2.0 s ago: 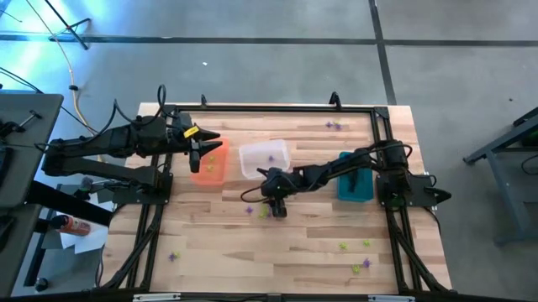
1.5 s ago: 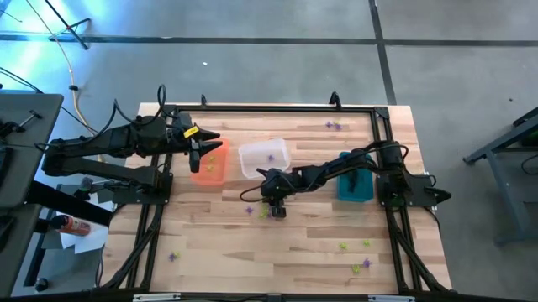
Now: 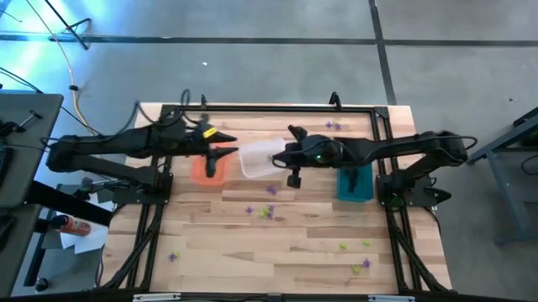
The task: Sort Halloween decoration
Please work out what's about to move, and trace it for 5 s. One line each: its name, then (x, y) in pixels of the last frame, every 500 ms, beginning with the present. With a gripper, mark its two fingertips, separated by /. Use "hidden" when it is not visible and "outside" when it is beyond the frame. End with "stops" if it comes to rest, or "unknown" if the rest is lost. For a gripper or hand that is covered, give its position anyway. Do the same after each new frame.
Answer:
green toy spider: hidden (268, 150) (266, 149) (267, 149) (267, 149) hidden hidden hidden hidden (214, 159) hidden
robot's left gripper: (237, 140)/(239, 148) (261, 147)/(263, 159) (265, 145)/(267, 158) (267, 148)/(268, 152) (266, 148)/(266, 148) (226, 129)/(226, 129) (211, 145)/(211, 145) (212, 156)/(212, 156) (211, 154)/(216, 157) (222, 142)/(227, 146) (225, 152)/(228, 157)
robot's right gripper: (273, 157)/(273, 157) (273, 151)/(273, 151) (270, 150)/(270, 150) (270, 150)/(270, 150) (270, 151)/(271, 150) (292, 131)/(300, 119) (293, 135)/(301, 124) (293, 135)/(302, 124) (292, 137)/(300, 126) (288, 155)/(293, 142) (300, 179)/(302, 168)

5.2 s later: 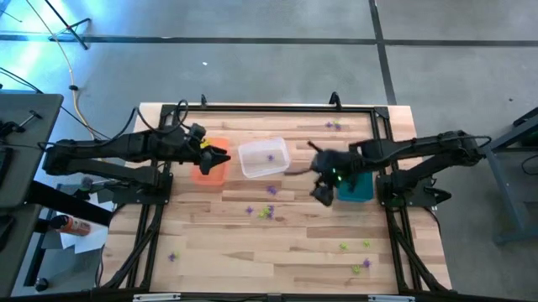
robot's right gripper: (311, 195)/(316, 185) (337, 247)/(350, 242) (338, 249)/(351, 245) (341, 248)/(347, 246) (345, 244)/(345, 244) (338, 245)/(338, 245) (340, 251)/(345, 248) (340, 247)/(344, 244) (341, 248)/(345, 245) (341, 246)/(341, 246) (338, 247)/(338, 247)

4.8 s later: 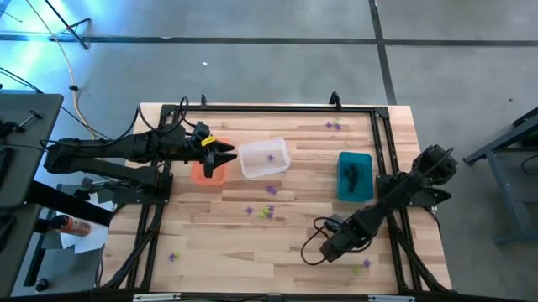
robot's left gripper: (234, 149)/(237, 156) (241, 152)/(242, 161) (268, 182)/(265, 195) (268, 189)/(265, 199) (269, 189)/(266, 198) (271, 195)/(268, 202) (270, 198)/(270, 198) (269, 195)/(269, 195) (220, 156)/(220, 156) (210, 162)/(210, 162) (213, 165)/(213, 165)
robot's right gripper: (339, 248)/(339, 248) (327, 239)/(327, 239) (296, 212)/(296, 212) (282, 200)/(282, 200) (277, 200)/(277, 200) (275, 200)/(275, 200) (275, 198)/(275, 198) (278, 193)/(280, 191) (302, 181)/(307, 174) (302, 179)/(308, 172) (302, 176)/(308, 169)

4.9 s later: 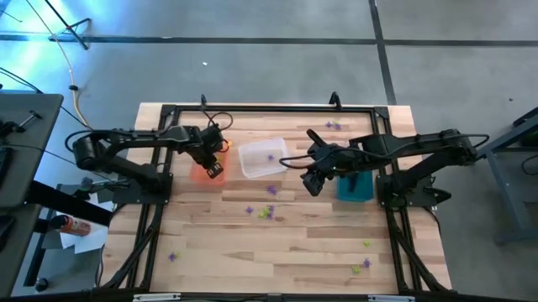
robot's left gripper: (213, 165)/(213, 165) (208, 163)/(211, 166) (214, 143)/(219, 150) (218, 127)/(219, 134) (227, 131)/(229, 136) stops
robot's right gripper: (302, 177)/(308, 169) (301, 176)/(307, 169) (300, 172)/(306, 165) (298, 160)/(306, 154) (315, 145)/(323, 141) (334, 117)/(343, 118) (333, 121)/(340, 123) (336, 120)/(341, 121) (339, 119)/(339, 119) (337, 111)/(337, 111) (334, 117)/(339, 117)

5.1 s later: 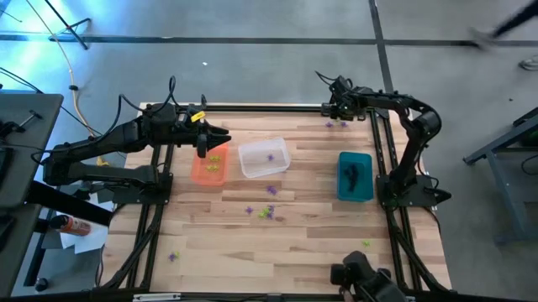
green toy spider: (336, 121) (336, 120) (336, 120) hidden hidden (263, 140) (263, 141) (263, 143) (264, 143) (263, 139) hidden
robot's left gripper: (228, 132)/(231, 137) (228, 132)/(231, 137) (228, 131)/(231, 136) (228, 131)/(231, 137) (230, 128)/(233, 136) (254, 131)/(255, 141) (270, 139)/(268, 151) (271, 141)/(269, 151) (270, 145)/(270, 145) (250, 140)/(250, 140) (215, 162)/(215, 162)
robot's right gripper: (334, 118)/(340, 119) (334, 117)/(339, 118) (338, 117)/(338, 117) (334, 114)/(334, 114) (290, 106)/(290, 106) (265, 136)/(265, 136) (266, 141)/(266, 141) (265, 142)/(265, 142) (265, 143)/(265, 143) (276, 120)/(278, 113) (278, 124)/(281, 117)

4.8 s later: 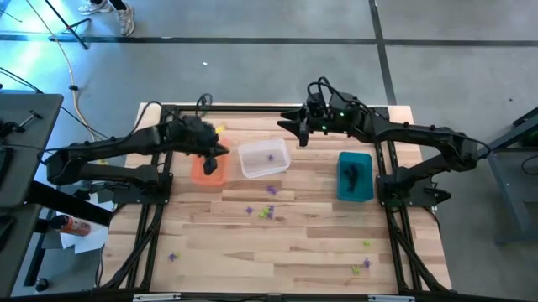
robot's left gripper: (228, 151)/(228, 151) (213, 163)/(213, 163) (209, 163)/(209, 163) (208, 157)/(212, 161) (220, 144)/(225, 150) (230, 142)/(231, 151) (230, 145)/(230, 155) stops
robot's right gripper: (278, 122)/(281, 115) (279, 124)/(282, 117) (279, 124)/(282, 117) (279, 124)/(282, 117) (286, 127)/(287, 120) (291, 158)/(290, 150) (274, 188)/(278, 182) (265, 213)/(273, 207) (264, 212)/(273, 207) (266, 212)/(270, 209) (271, 209)/(271, 209)

